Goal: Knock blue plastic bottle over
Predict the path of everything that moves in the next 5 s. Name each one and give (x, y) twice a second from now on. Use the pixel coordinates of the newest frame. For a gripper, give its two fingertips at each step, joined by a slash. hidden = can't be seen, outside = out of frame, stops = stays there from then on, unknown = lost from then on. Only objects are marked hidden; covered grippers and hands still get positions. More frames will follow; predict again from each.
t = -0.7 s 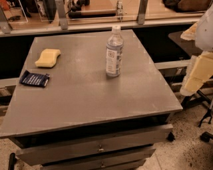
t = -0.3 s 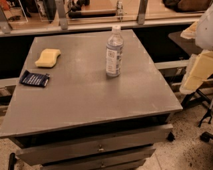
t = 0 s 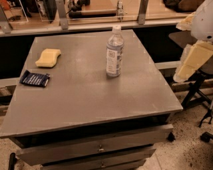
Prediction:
clear plastic bottle with blue and white label: (114, 53) (114, 53) (114, 53) (114, 52) (114, 52) (111, 51) (104, 53) (94, 55) (84, 57) (87, 61) (95, 63)
robot gripper with yellow fingers: (177, 80)/(178, 71) (146, 66)/(148, 57) (120, 61)/(122, 50) (105, 61)/(108, 48) (103, 58)/(107, 49) (100, 56)/(104, 49) (94, 58)/(96, 52) (85, 63)/(86, 56) (76, 68)/(76, 60) (79, 73)/(79, 64) (84, 75)/(84, 66)

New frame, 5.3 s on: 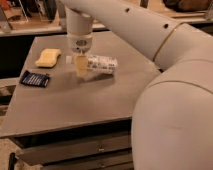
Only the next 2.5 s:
clear plastic bottle with blue and white label: (94, 64) (93, 64) (88, 61) stops
robot gripper with yellow fingers: (82, 76)/(82, 67) (82, 78)/(82, 67) (83, 82)/(82, 64) (91, 73)/(90, 56) (104, 61)/(102, 47) (113, 53)/(111, 41)

